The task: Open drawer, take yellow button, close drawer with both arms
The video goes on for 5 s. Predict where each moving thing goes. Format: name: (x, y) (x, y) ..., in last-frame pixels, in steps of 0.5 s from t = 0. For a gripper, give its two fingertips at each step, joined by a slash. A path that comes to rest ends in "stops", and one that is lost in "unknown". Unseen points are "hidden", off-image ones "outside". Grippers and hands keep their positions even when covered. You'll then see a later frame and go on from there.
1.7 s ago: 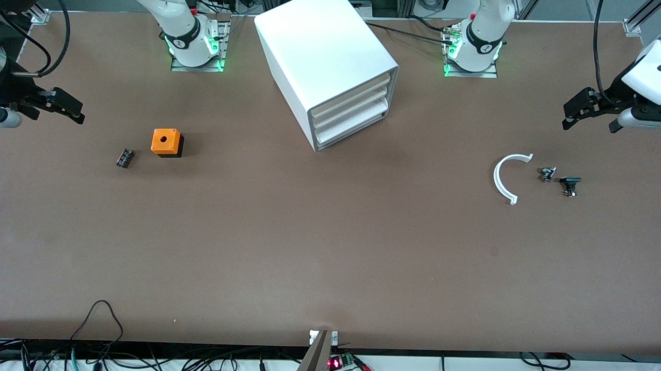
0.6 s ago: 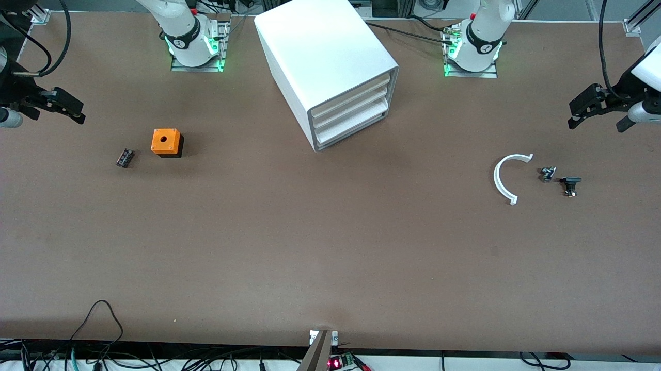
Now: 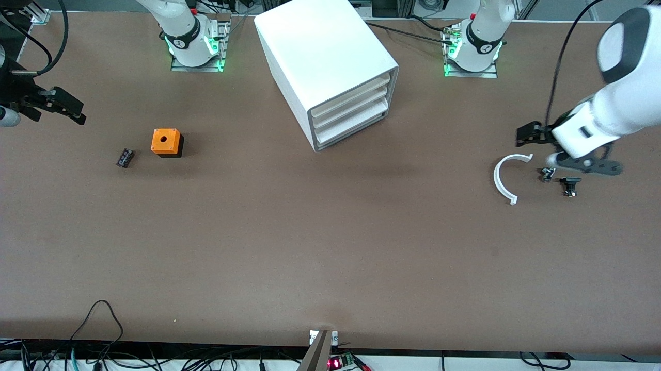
white drawer: (338, 73) (338, 73) (338, 73) (338, 73) (342, 79) (359, 101) (370, 118) stops
yellow button with black body: hidden hidden hidden hidden hidden (352, 114) (362, 132) stops
robot's left gripper: (517, 143)/(553, 149) (436, 129)/(458, 136) (380, 98)/(398, 105) (354, 88)/(372, 95) (356, 89)/(363, 92) (384, 122)/(388, 123) (405, 145)/(416, 148) (485, 167)/(507, 174) (559, 145)/(599, 149) (575, 135)/(617, 134) (574, 135)/(616, 134)
robot's right gripper: (40, 118)/(82, 122) (42, 117)/(83, 120) (43, 115)/(84, 118) (43, 114)/(84, 118) (53, 119)/(92, 122) (59, 123)/(98, 126) (111, 143)/(146, 140) (175, 163)/(209, 152) (281, 157)/(309, 133) (335, 163)/(343, 130) (356, 147)/(353, 116)

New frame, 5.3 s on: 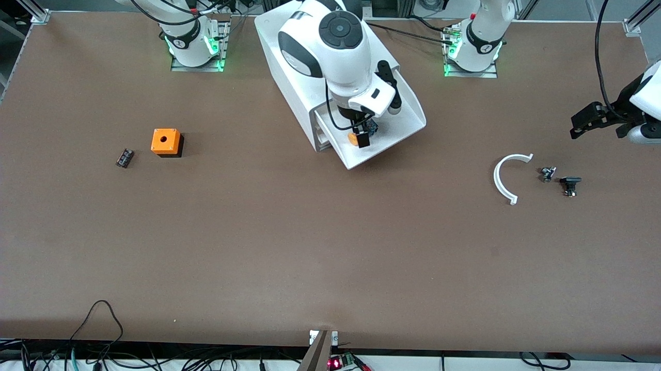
white drawer: (370, 118) (370, 118) (370, 118) (370, 118) (370, 118) (370, 118) (370, 118) (370, 118) (365, 111) (340, 76) (338, 73)
yellow button with black body: (362, 132) (362, 132) (362, 132) (362, 131) (362, 129) (362, 126) (355, 130) (328, 147) hidden (165, 192) (156, 182)
robot's left gripper: (574, 135)/(616, 134) (574, 135)/(616, 134) (574, 135)/(616, 134) (574, 135)/(616, 134) (574, 135)/(616, 134) (574, 135)/(616, 134) (555, 149)/(595, 147) (463, 174)/(494, 167) (400, 171)/(427, 160) (355, 121)/(383, 119) (358, 120)/(386, 117)
robot's right gripper: (361, 145)/(353, 116) (360, 144)/(351, 117) (363, 140)/(353, 113) (364, 139)/(354, 113) (364, 136)/(357, 118) (363, 133)/(359, 122) (361, 135)/(360, 123) (315, 166)/(320, 153) (226, 194)/(239, 186) (161, 201)/(174, 197) (154, 191)/(165, 187)

